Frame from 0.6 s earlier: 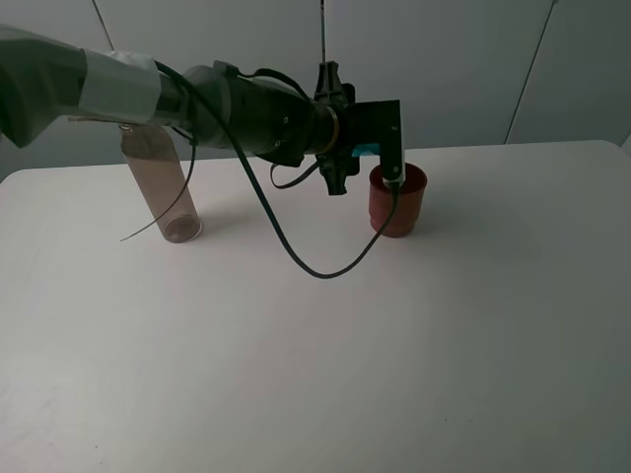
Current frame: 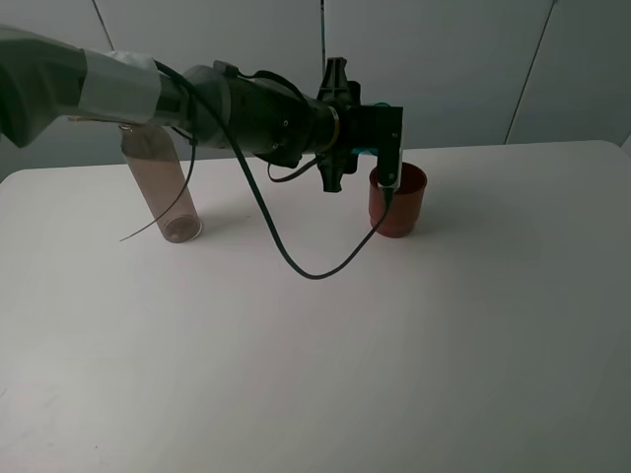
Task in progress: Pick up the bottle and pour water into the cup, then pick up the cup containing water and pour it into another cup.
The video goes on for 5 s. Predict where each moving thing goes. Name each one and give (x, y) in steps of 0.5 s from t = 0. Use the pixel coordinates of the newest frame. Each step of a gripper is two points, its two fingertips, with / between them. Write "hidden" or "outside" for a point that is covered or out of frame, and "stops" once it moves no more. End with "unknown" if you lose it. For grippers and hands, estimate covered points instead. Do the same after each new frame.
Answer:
teal translucent cup: (364, 130) (365, 131) (367, 131) (368, 128) (370, 125) (371, 126) (372, 127) (374, 125) (384, 116) (385, 118) (386, 122)
black robot gripper: (354, 161)/(356, 103) (352, 160)/(359, 104) (350, 160)/(363, 104) (350, 155)/(366, 101) (350, 152)/(369, 99) (352, 151)/(372, 99) (353, 151)/(375, 99) (355, 149)/(378, 97) (363, 139)/(388, 88) (363, 139)/(392, 90) (376, 146)/(384, 97)

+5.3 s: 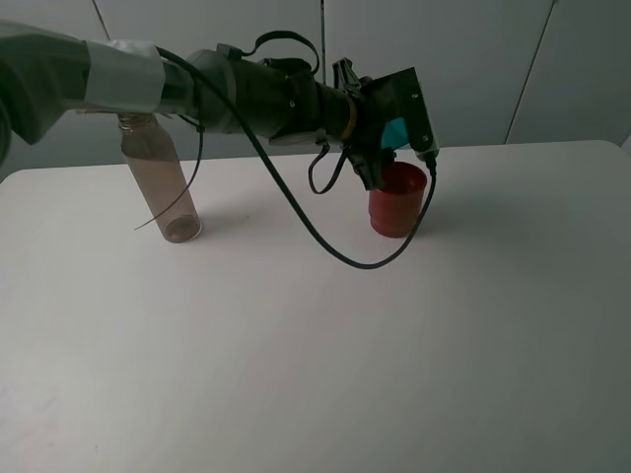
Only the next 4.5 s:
teal translucent cup: (386, 127) (355, 147) (318, 155) (285, 168) (286, 188) (296, 190) (305, 192) (308, 193) stops
black robot gripper: (393, 157)/(372, 105) (368, 177)/(331, 137) (336, 186)/(297, 151) (310, 192)/(267, 165) (313, 210)/(268, 184) (314, 198)/(270, 174) (316, 186)/(273, 163) (269, 114)/(238, 88) outside outside

